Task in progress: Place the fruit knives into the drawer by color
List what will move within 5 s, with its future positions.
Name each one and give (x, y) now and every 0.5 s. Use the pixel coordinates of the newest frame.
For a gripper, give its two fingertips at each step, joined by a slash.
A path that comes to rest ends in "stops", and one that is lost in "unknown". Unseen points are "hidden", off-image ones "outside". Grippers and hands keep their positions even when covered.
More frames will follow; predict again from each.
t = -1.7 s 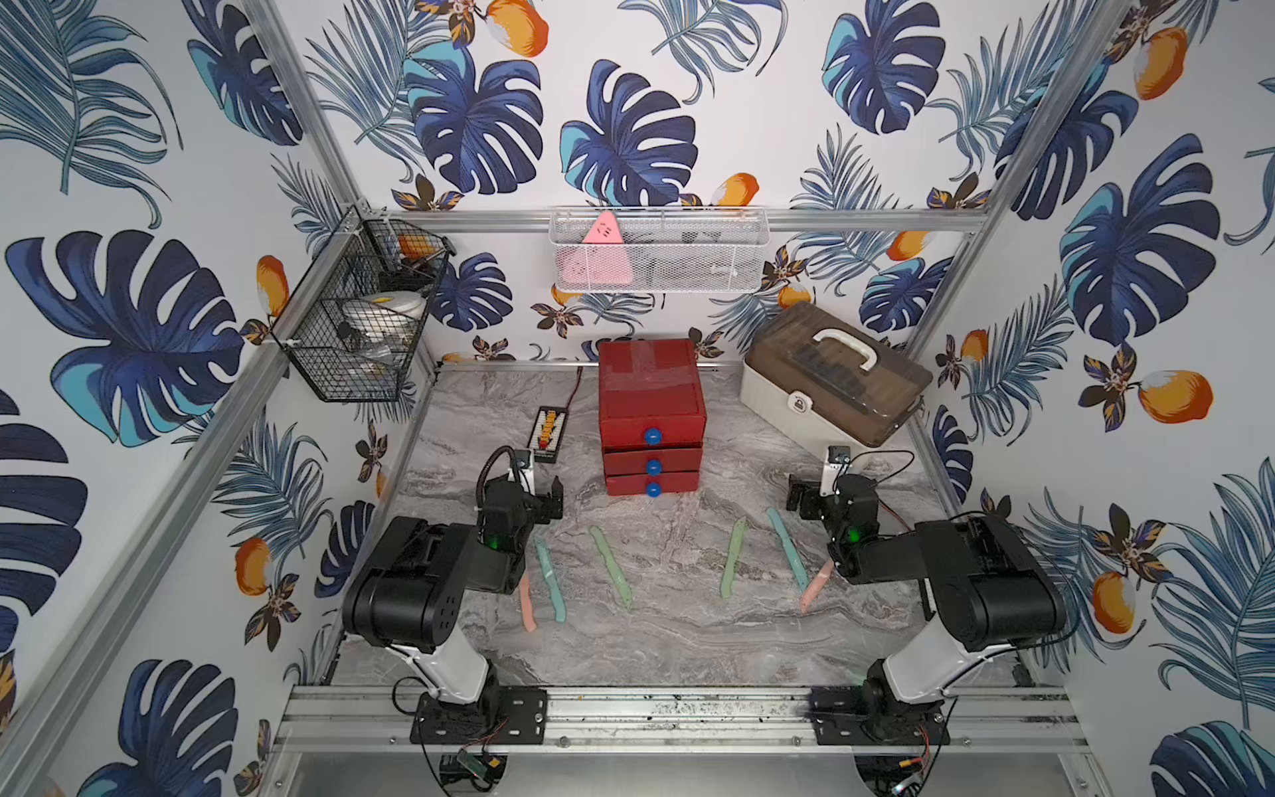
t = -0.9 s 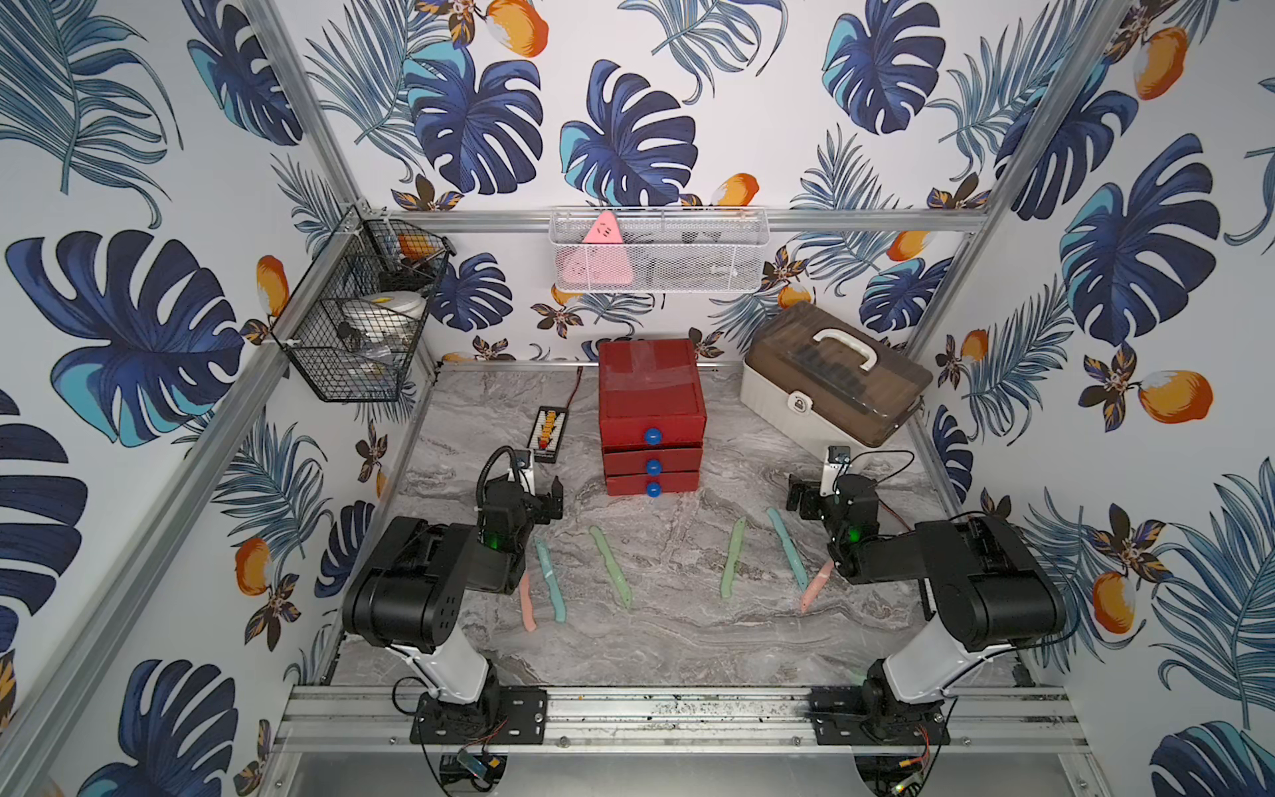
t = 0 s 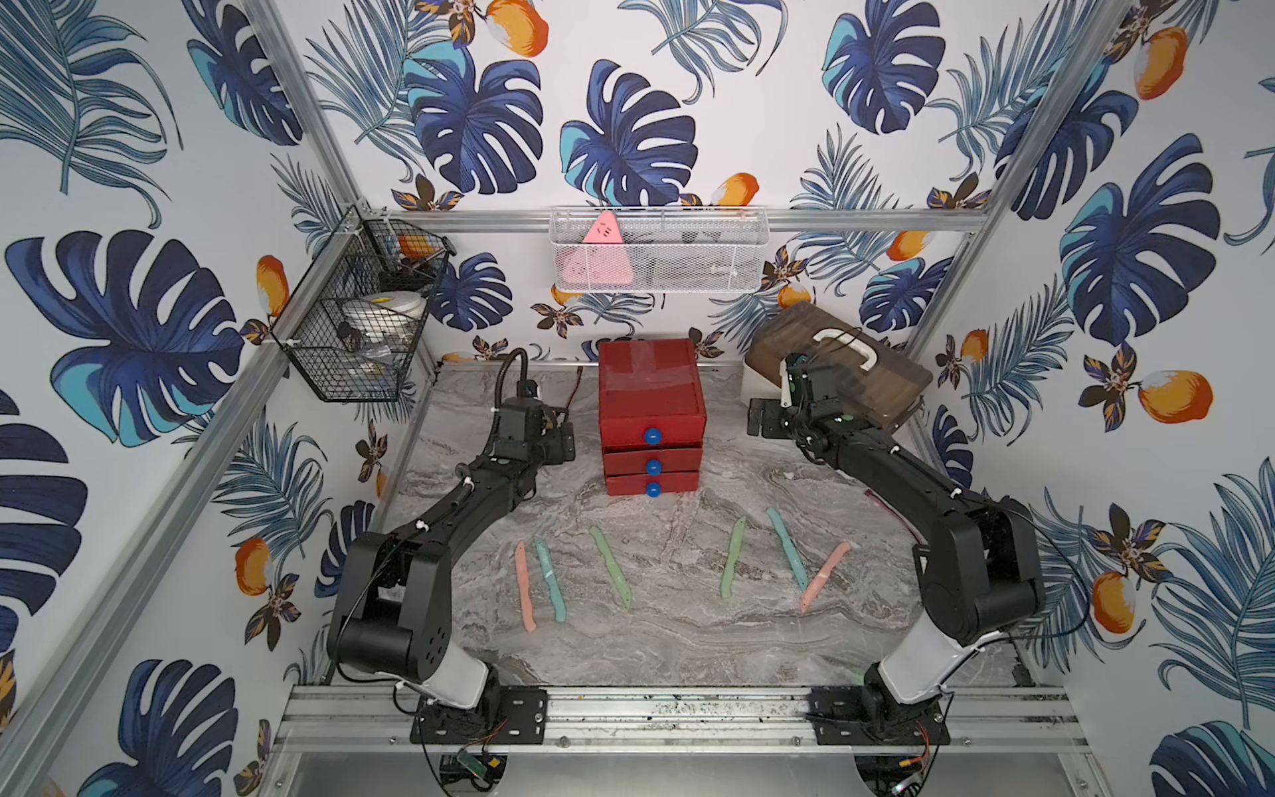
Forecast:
red drawer cabinet with blue knobs: (651, 414) (639, 418) (626, 422) (615, 429) (604, 436) (605, 436) stops
robot's left gripper: (522, 434)/(567, 431) (588, 424)/(590, 423) (581, 443)/(583, 443) (561, 472)/(563, 471) (573, 472)/(574, 472) (561, 434)/(567, 434) (585, 418)/(616, 415) (611, 423)/(613, 423) stops
robot's right gripper: (750, 412)/(796, 415) (716, 411)/(717, 411) (678, 429)/(679, 429) (643, 426)/(644, 427) (664, 409)/(665, 410) (692, 446)/(698, 451) (658, 445)/(673, 472) (643, 441)/(653, 466) (629, 444)/(635, 460) (633, 449)/(639, 461) (657, 476)/(663, 487)

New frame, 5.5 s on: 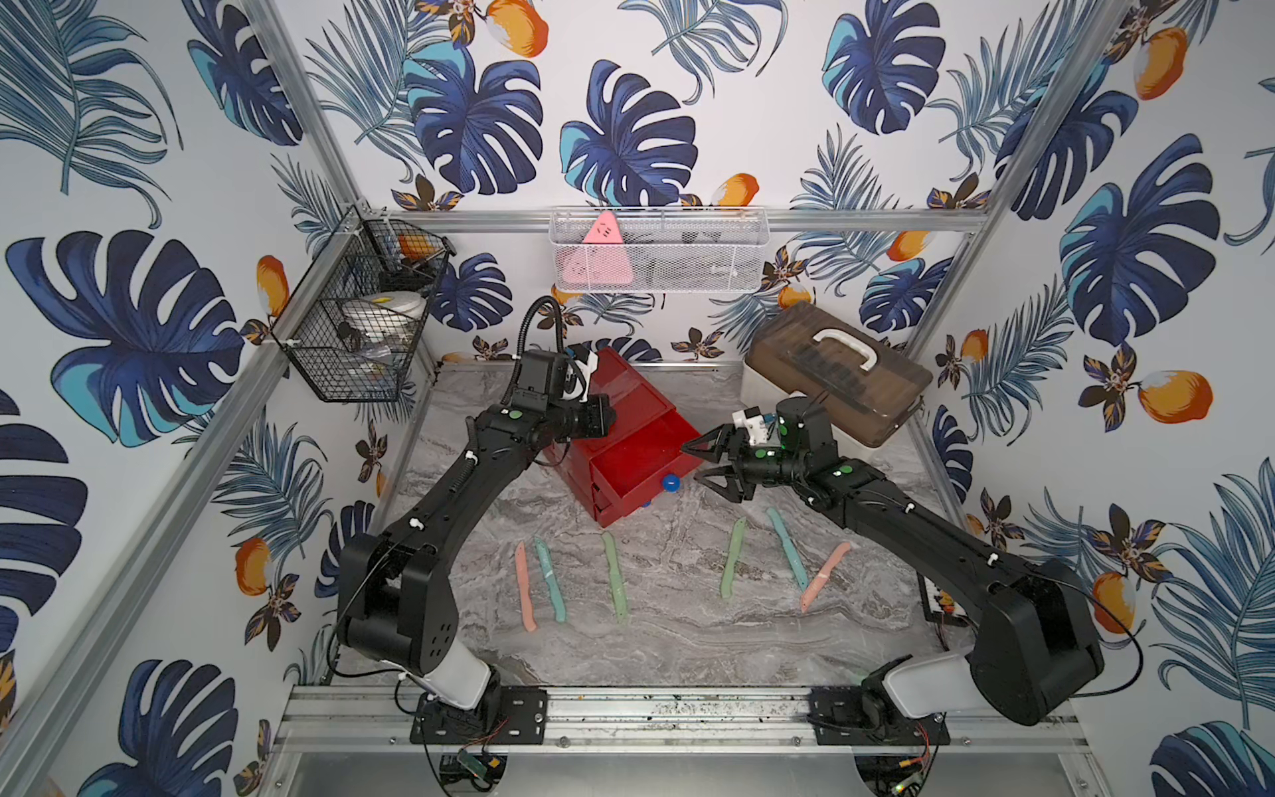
green fruit knife: (733, 558) (733, 558) (733, 558) (733, 558) (733, 558) (733, 558) (733, 558) (733, 558) (737, 558) (747, 560) (771, 542)
robot's left gripper: (614, 415)/(616, 415) (608, 415)/(630, 414) (605, 401)/(653, 405) (611, 463)/(661, 479) (584, 525)/(634, 546) (579, 534)/(630, 555) (580, 540)/(630, 563) (579, 544)/(628, 566) (580, 546)/(629, 567) (581, 545)/(630, 565) (595, 529)/(644, 550)
robot's right gripper: (683, 446)/(695, 475) (721, 444)/(736, 485) (745, 497)/(786, 527) (744, 553)/(793, 565) (733, 571)/(759, 577) (718, 569)/(739, 574) (719, 571)/(736, 575) (725, 563)/(741, 567) (732, 568)/(740, 571) (742, 561)/(751, 563) (764, 545)/(773, 549)

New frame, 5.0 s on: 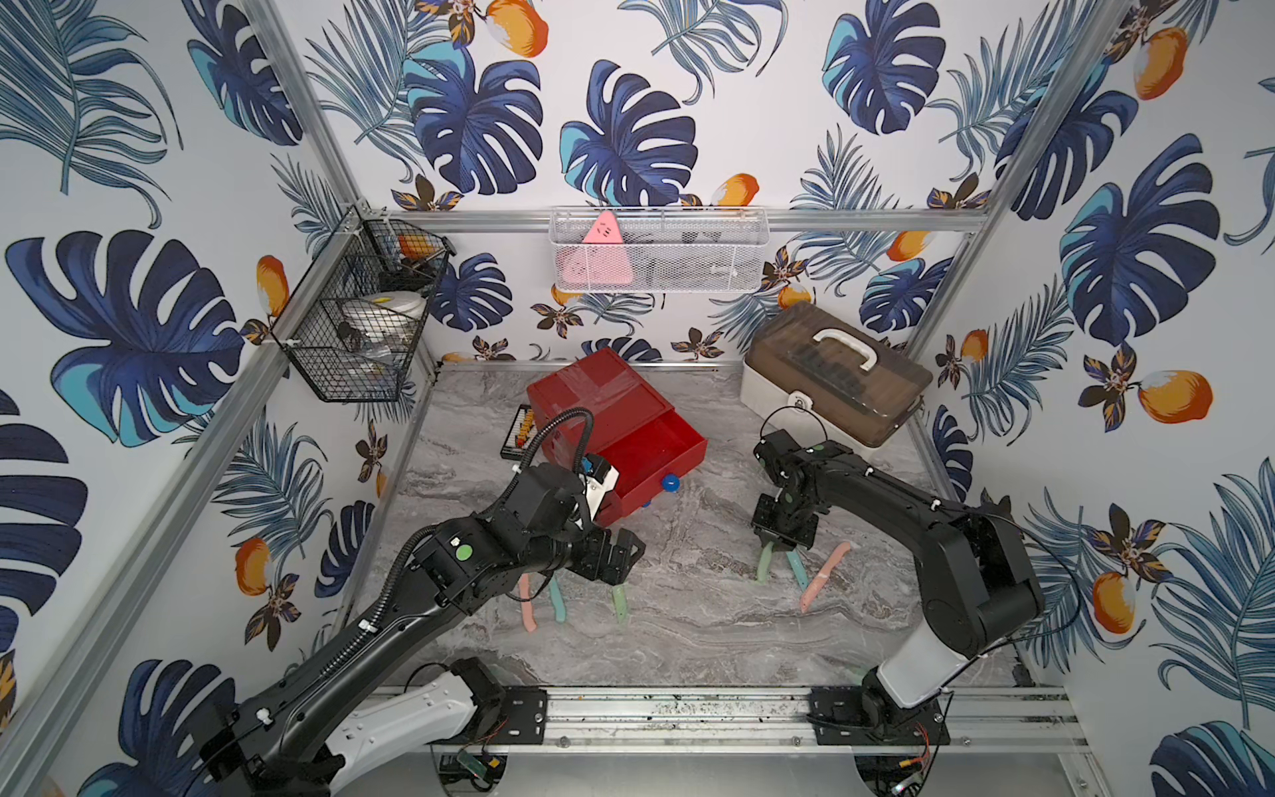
green fruit knife: (771, 542) (751, 539) (741, 537) (738, 536) (735, 536) (741, 535) (759, 531) (771, 524) (765, 512) (715, 478) (666, 463)
robot's left gripper: (595, 529)/(644, 550) (606, 512)/(655, 536) (609, 511)/(657, 536) (603, 521)/(651, 545) (596, 523)/(644, 548) (591, 528)/(640, 553) (595, 524)/(644, 549) (614, 505)/(662, 530) (626, 475)/(674, 503) (601, 438)/(652, 460) (592, 441)/(642, 461)
robot's right gripper: (764, 545)/(773, 549) (766, 535)/(773, 539) (761, 550)/(778, 559) (728, 538)/(747, 546) (722, 549)/(735, 554) (730, 554)/(740, 558) (751, 542)/(760, 546) (765, 533)/(775, 538) (759, 520)/(769, 525) (705, 484)/(715, 490) (637, 457)/(645, 464)

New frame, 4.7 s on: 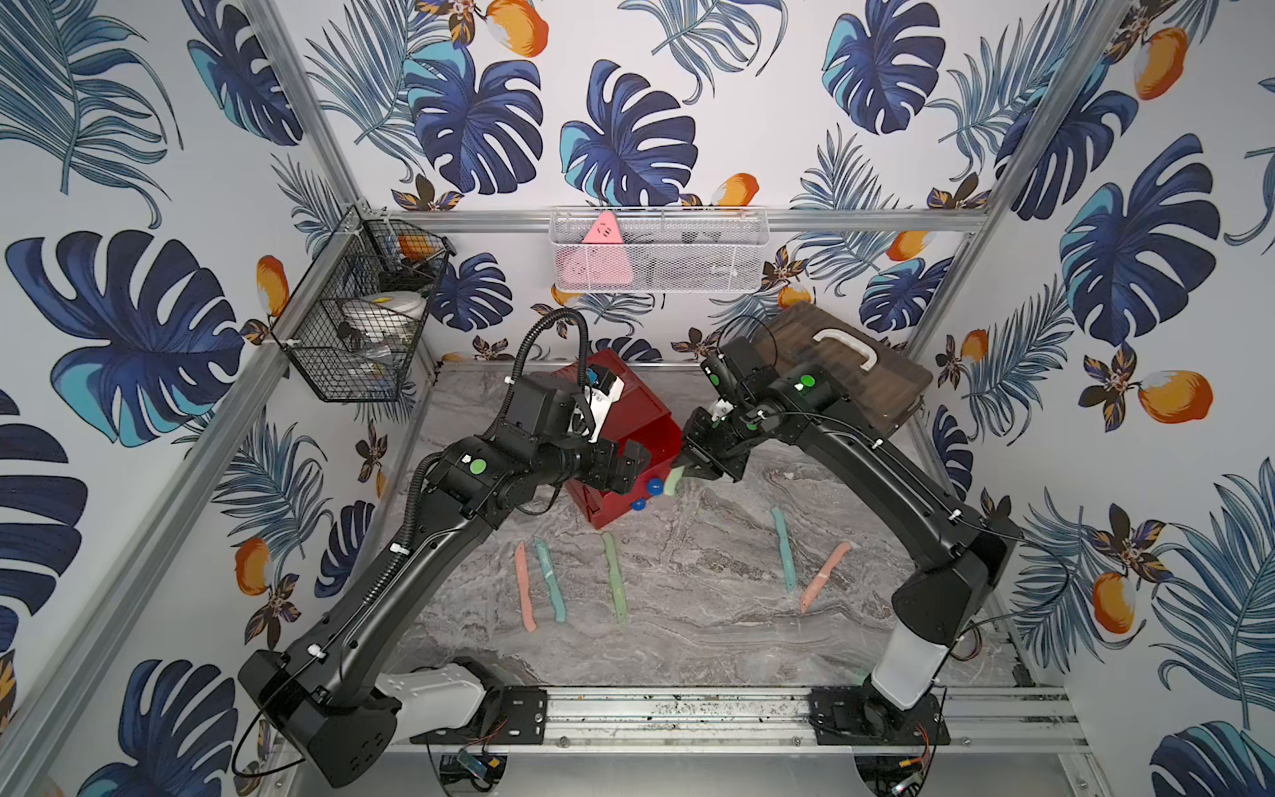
green fruit knife: (685, 460) (654, 464) (635, 448) hidden hidden (626, 442) stops
green fruit knife: (616, 574) (616, 574) (616, 574) (616, 574) (616, 574) (616, 574) (616, 574) (616, 574) (618, 575) (627, 579) (656, 592)
robot's left gripper: (598, 436)/(648, 457) (589, 443)/(640, 463) (589, 446)/(639, 465) (588, 451)/(638, 471) (588, 450)/(639, 470) (578, 492)/(629, 501) (574, 568)/(618, 563) (612, 571)/(640, 571) (605, 570)/(633, 568) (612, 563)/(632, 561) (664, 576)/(673, 577)
robot's right gripper: (672, 465)/(681, 472) (636, 469)/(644, 477) (618, 460)/(626, 468) (614, 447)/(620, 456) (600, 436)/(615, 456) (616, 417)/(643, 448) (669, 496)/(712, 518) (680, 511)/(725, 527) (691, 521)/(737, 533) (700, 520)/(747, 532) (713, 505)/(759, 520)

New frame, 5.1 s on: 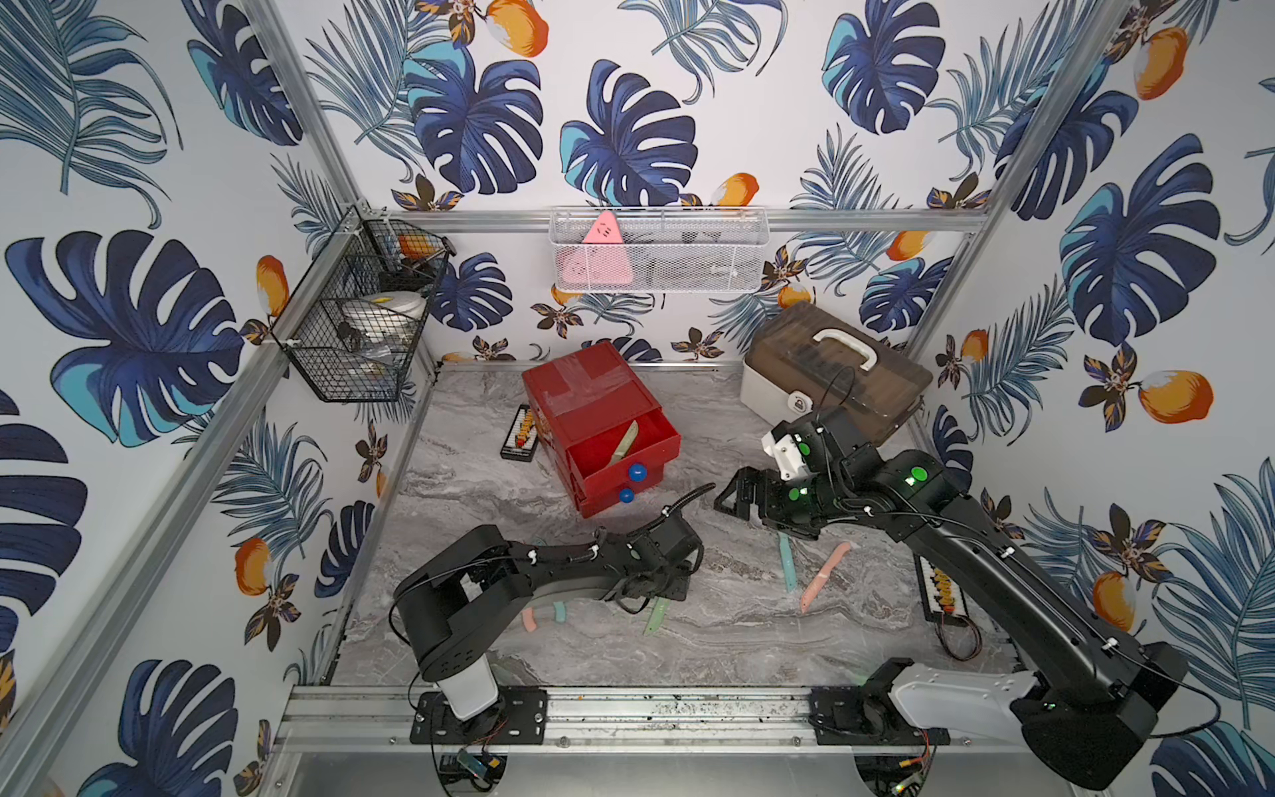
green fruit knife: (663, 596) (663, 600) (661, 600) (661, 601) (675, 596) (704, 582) (731, 571) (744, 567) (748, 555) (752, 538) (737, 497)
robot's left gripper: (667, 582)/(678, 584) (667, 586)/(687, 594) (667, 586)/(677, 592) (671, 586)/(677, 589) (680, 583)/(686, 587) (709, 567)/(716, 570) (746, 546)/(753, 548) (753, 543)/(760, 545) (753, 541)/(761, 542) (745, 499)/(785, 501) (697, 425)/(749, 423)
robot's right gripper: (716, 504)/(762, 520) (725, 506)/(771, 523) (736, 501)/(781, 521) (754, 508)/(800, 528) (766, 573)/(805, 606) (762, 585)/(785, 619) (743, 564)/(759, 590) (739, 558)/(750, 574) (740, 555)/(743, 558) (747, 530)/(750, 533) (735, 502)/(738, 506)

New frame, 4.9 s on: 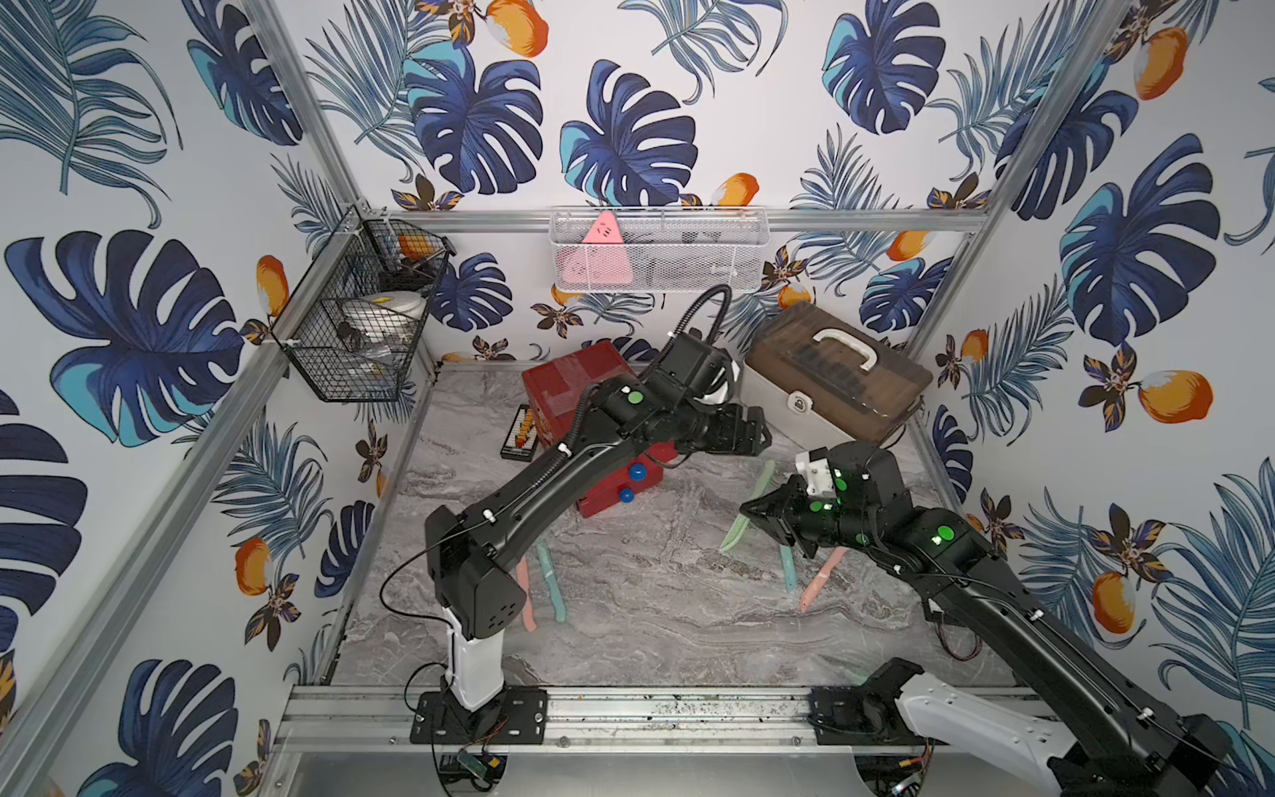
green fruit knife: (749, 506) (691, 461) (645, 429) (631, 432) (626, 432) (628, 442) (628, 442) (628, 442) (629, 442) (648, 444) (641, 434)
robot's left gripper: (719, 439)/(770, 440) (630, 405)/(684, 406) (577, 445)/(633, 451) (560, 447)/(618, 454) stops
robot's right gripper: (742, 508)/(744, 511) (688, 455)/(689, 459) (634, 436)/(635, 440) (615, 430)/(618, 437) (614, 416)/(622, 438) (617, 422)/(621, 431) (612, 409)/(629, 425) (623, 436)/(645, 442) (622, 436)/(635, 438) (643, 437)/(647, 439) (638, 435)/(640, 439)

